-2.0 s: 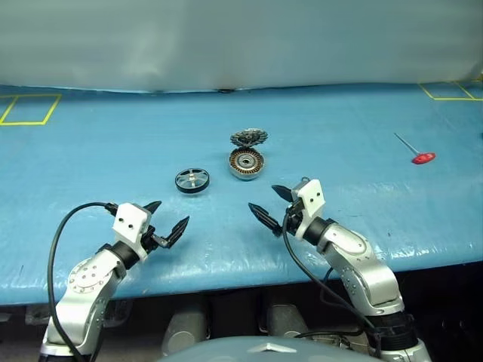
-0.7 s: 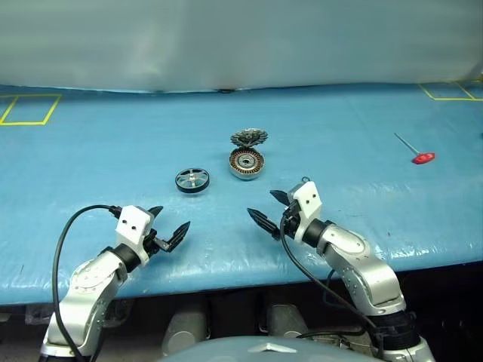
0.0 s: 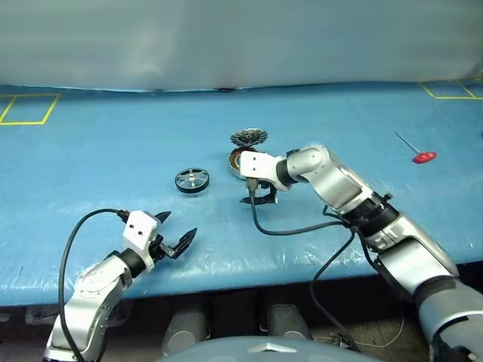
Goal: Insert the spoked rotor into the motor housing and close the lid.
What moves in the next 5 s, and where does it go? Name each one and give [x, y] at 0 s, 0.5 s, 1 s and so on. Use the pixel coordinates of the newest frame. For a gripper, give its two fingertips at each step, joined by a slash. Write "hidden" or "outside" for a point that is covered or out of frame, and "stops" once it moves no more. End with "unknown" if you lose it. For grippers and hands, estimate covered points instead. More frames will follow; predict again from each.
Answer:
round motor housing with lid: [247, 157] [247, 157] [245, 156] [242, 157] [237, 170] [232, 194] [225, 206] [218, 211] [214, 213] stops
small black ring: hidden [305, 179] hidden hidden hidden hidden hidden [295, 179] [297, 179] hidden [303, 179]
left gripper: [171, 211]/[198, 228] [173, 219]/[199, 235] [174, 220]/[200, 237] [177, 221]/[203, 237] [181, 218]/[207, 235] [183, 219]/[210, 236] stops
right gripper: [245, 173]/[239, 201] [245, 161]/[243, 186] [243, 159]/[242, 186] [240, 160]/[238, 181] [236, 173]/[237, 192] [230, 197]/[232, 216] [226, 208]/[229, 231] [224, 212]/[226, 243] [223, 215]/[226, 252] stops

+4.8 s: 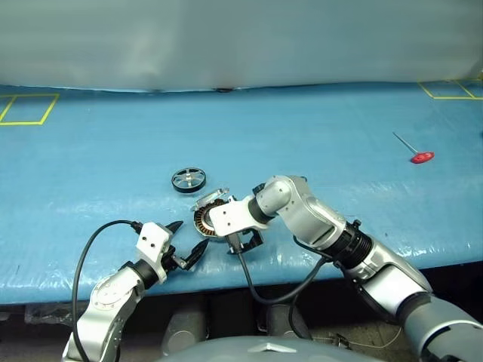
left gripper: [183, 222]/[209, 239] [183, 222]/[209, 240] [182, 221]/[208, 238] [177, 215]/[204, 230] [172, 217]/[200, 232] [170, 219]/[197, 236] [173, 218]/[200, 235] [178, 217]/[206, 235] [183, 218]/[210, 237] stops
right gripper: [224, 216]/[226, 253] [225, 216]/[225, 254] [226, 214]/[225, 252] [230, 214]/[228, 253] [248, 204]/[239, 236] [275, 187]/[263, 205] [285, 186]/[311, 194] [280, 177]/[314, 185] [284, 174]/[313, 183] [285, 172]/[310, 182] [289, 174]/[305, 181]

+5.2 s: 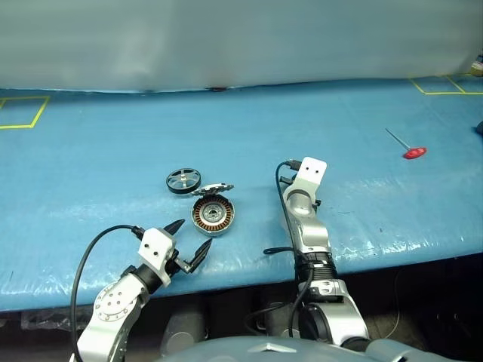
small black ring: hidden hidden [261, 192] [244, 204] [223, 205] [212, 204] [212, 207] [212, 207] [215, 209] stops
right gripper: [293, 176]/[303, 181] [287, 179]/[297, 181] [268, 186]/[263, 192] [245, 199]/[240, 208] [224, 201]/[220, 210] [214, 199]/[209, 208] [214, 202]/[209, 210] [214, 203]/[209, 211] [217, 202]/[208, 213] [220, 198]/[208, 210] [218, 198]/[215, 202]

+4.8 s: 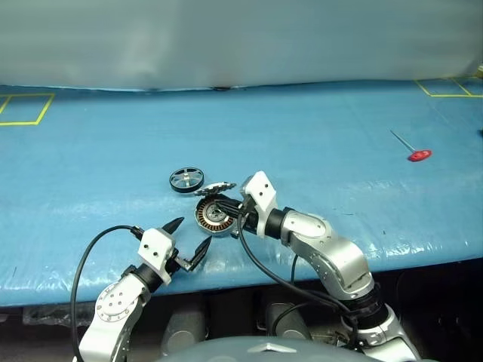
right gripper: [217, 198]/[214, 201] [219, 200]/[217, 204] [221, 203]/[219, 207] [221, 208]/[218, 212] [220, 210]/[218, 213] [216, 209]/[214, 212] stops

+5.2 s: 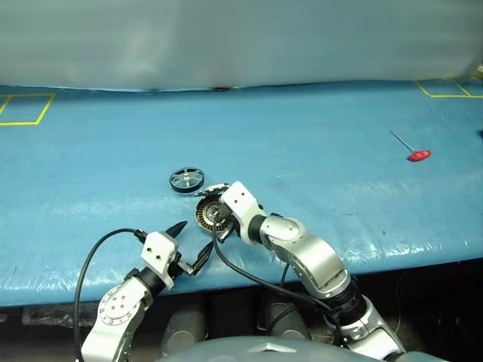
left gripper: [188, 221]/[214, 240] [187, 222]/[214, 241] [184, 225]/[211, 242] [163, 204]/[186, 222] [142, 176]/[160, 195] [156, 164]/[169, 180] [170, 163]/[182, 177] [179, 168]/[189, 180] [189, 174]/[195, 183] [187, 173]/[195, 182] [192, 174]/[196, 179]
right gripper: [214, 211]/[212, 214] [220, 212]/[217, 215] [214, 213]/[213, 216] [218, 221]/[217, 224] [217, 230]/[216, 233] [217, 221]/[215, 224] [226, 218]/[225, 221] [230, 216]/[229, 219] [229, 213]/[227, 216] [225, 217]/[223, 220] [223, 219]/[222, 222]

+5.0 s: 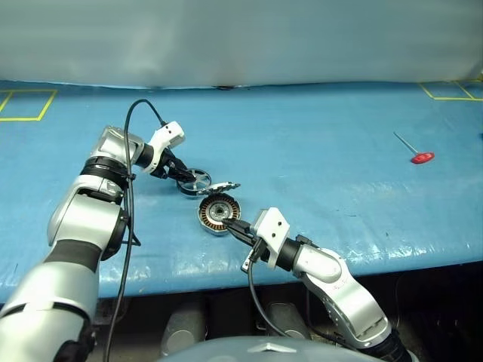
spoked rotor: [194, 182] [192, 180] [191, 177] [193, 176] [193, 176] [193, 176] [193, 177] [191, 176] [181, 184] [169, 194] [156, 204]
left gripper: [192, 174]/[196, 179] [189, 173]/[193, 178] [183, 166]/[189, 174] [180, 157]/[192, 173] [190, 159]/[202, 174] [194, 169]/[203, 179] [194, 170]/[204, 180] [192, 173]/[195, 178] [181, 179]/[185, 186] [167, 188]/[171, 197] [153, 196]/[158, 207]
right gripper: [223, 219]/[222, 222] [223, 218]/[222, 221] [223, 218]/[221, 221] [224, 218]/[222, 221] [224, 220]/[223, 223] [224, 220]/[223, 223] [224, 221]/[223, 224] [223, 220]/[221, 223] [227, 216]/[225, 219] [232, 211]/[231, 215] [238, 207]/[236, 210]

